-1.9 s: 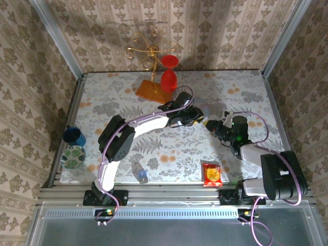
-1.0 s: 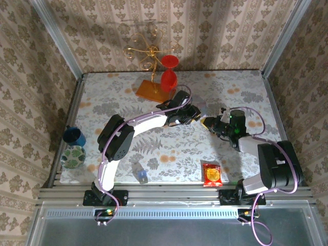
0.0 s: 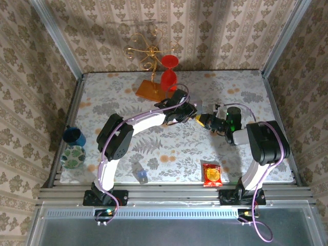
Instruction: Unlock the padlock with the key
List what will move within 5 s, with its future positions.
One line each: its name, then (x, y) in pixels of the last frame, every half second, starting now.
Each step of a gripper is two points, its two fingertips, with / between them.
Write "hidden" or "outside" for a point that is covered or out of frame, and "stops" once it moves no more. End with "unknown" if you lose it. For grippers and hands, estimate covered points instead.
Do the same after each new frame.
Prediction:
clear plastic box: (187, 107) (186, 106) (185, 106) (184, 104) (184, 104) (186, 106) (189, 107) (193, 110) (196, 110) stops
small dark padlock: (194, 115) (194, 115) (193, 115) (192, 112) (191, 112) (193, 113) (196, 116) (200, 118) (202, 120) stops
robot's left gripper: (192, 116)/(196, 113) (193, 116)/(196, 113) (191, 116)/(195, 112) (190, 112)/(194, 109) (191, 110)/(194, 106) (192, 113)/(195, 109) (194, 115)/(197, 111) (199, 118)/(202, 114) (201, 120)/(204, 117) stops
robot's right gripper: (196, 118)/(196, 118) (195, 118)/(196, 118) (194, 117)/(195, 118) (194, 114)/(194, 114) (195, 111)/(195, 112) (197, 114)/(196, 115) (199, 115)/(199, 120) (203, 118)/(205, 123) (204, 119)/(207, 122) (205, 120)/(207, 122) (206, 123)/(208, 125)

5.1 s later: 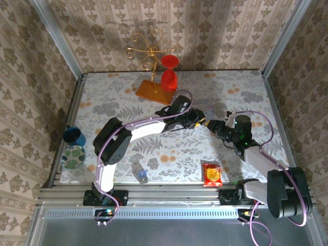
clear plastic box: (197, 111) (196, 111) (192, 109) (190, 108) (188, 107) (187, 107) (188, 108) (188, 108) (192, 111) (193, 112) (193, 114)
small dark padlock: (203, 122) (202, 121) (198, 120) (196, 118) (194, 116) (193, 117) (194, 118) (194, 120) (197, 127) (196, 131) (196, 134)
robot's left gripper: (201, 121)/(204, 118) (200, 120)/(204, 117) (197, 119)/(201, 116) (195, 116)/(198, 113) (193, 113)/(196, 110) (193, 113)/(196, 110) (193, 115)/(196, 112) (193, 116)/(196, 113) (195, 125)/(198, 122) (194, 132)/(198, 129) (190, 135)/(202, 128)
robot's right gripper: (206, 124)/(208, 125) (205, 123)/(205, 123) (203, 122)/(203, 122) (200, 118)/(200, 119) (198, 116)/(198, 116) (198, 117)/(198, 117) (197, 118)/(197, 119) (197, 119)/(196, 123) (210, 118)/(212, 123) (211, 125)/(214, 130) (211, 128)/(215, 133)

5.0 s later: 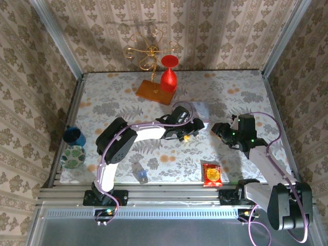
robot's left gripper: (190, 135)/(202, 128) (174, 126)/(187, 119) (161, 116)/(177, 115) (162, 119)/(179, 120) (180, 130)/(192, 130) (188, 130)/(202, 130) (188, 131)/(200, 130) (190, 127)/(197, 127) (193, 126)/(194, 126) stops
robot's right gripper: (211, 129)/(215, 133) (202, 134)/(207, 135) (196, 130)/(202, 130) (195, 129)/(201, 130) (201, 129)/(207, 131) (207, 131)/(213, 133) (206, 134)/(211, 136) (198, 136)/(203, 138) (198, 134)/(202, 136) (201, 133)/(206, 135) (196, 130)/(199, 132)

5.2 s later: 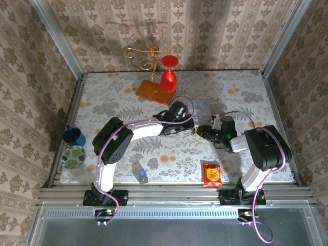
clear plastic box: (195, 113) (195, 113) (196, 114) (197, 114) (198, 113) (199, 113) (200, 112) (202, 111) (204, 110) (204, 112) (204, 114)
small dark padlock: (194, 130) hidden hidden (196, 132) (197, 130) (200, 129) (204, 128) (208, 125) (212, 120) hidden hidden
robot's left gripper: (193, 124)/(193, 124) (194, 125)/(194, 125) (195, 126)/(195, 125) (192, 127)/(197, 125) (182, 123)/(195, 122) (171, 113)/(189, 116) (173, 97)/(191, 101) (178, 98)/(195, 103) (182, 101)/(198, 108) stops
robot's right gripper: (196, 130)/(199, 132) (195, 134)/(200, 135) (194, 134)/(198, 134) (196, 134)/(196, 134) (197, 134)/(197, 134) (197, 132)/(198, 133) (203, 130)/(203, 131) (207, 127)/(207, 128) (212, 121)/(213, 121) (218, 121)/(219, 121) (217, 121)/(218, 122)

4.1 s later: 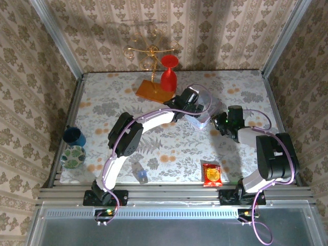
clear plastic box: (204, 110) (204, 112) (204, 115) (203, 117) (205, 119) (206, 121) (205, 122) (203, 123) (201, 124) stops
robot's left gripper: (183, 101)/(198, 108) (185, 103)/(201, 109) (183, 103)/(199, 110) (191, 111)/(204, 122) (194, 113)/(206, 126) (194, 114)/(206, 127) (194, 114)/(206, 127) (193, 115)/(205, 129) (194, 119)/(206, 134) (196, 124)/(207, 140) (193, 124)/(204, 138)
robot's right gripper: (213, 120)/(213, 120) (221, 120)/(221, 121) (216, 123)/(216, 123) (211, 127)/(211, 128) (212, 129)/(213, 130) (214, 130)/(214, 130) (216, 131)/(216, 132) (214, 133)/(214, 134) (212, 133)/(212, 134) stops

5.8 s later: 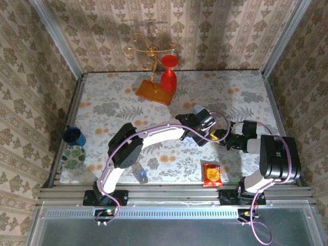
clear plastic box: (198, 125) (198, 125) (199, 124) (198, 121) (196, 117) (191, 113) (188, 112) (182, 113) (176, 114) (173, 114) (173, 114)
robot's left gripper: (192, 123)/(203, 137) (192, 123)/(203, 137) (190, 122)/(203, 135) (189, 119)/(201, 131) (188, 117)/(199, 128) (181, 111)/(193, 121) (179, 110)/(191, 120) (172, 111)/(184, 122) (159, 115)/(174, 126) (140, 121)/(159, 127) (127, 116)/(147, 119)
robot's right gripper: (211, 135)/(211, 136) (211, 135)/(211, 136) (210, 135)/(210, 136) (209, 131)/(210, 132) (207, 130)/(207, 131) (205, 132)/(206, 134) (202, 129)/(204, 131) (209, 124)/(213, 126) (194, 121)/(200, 122) (194, 127)/(202, 127) (209, 132)/(215, 132)

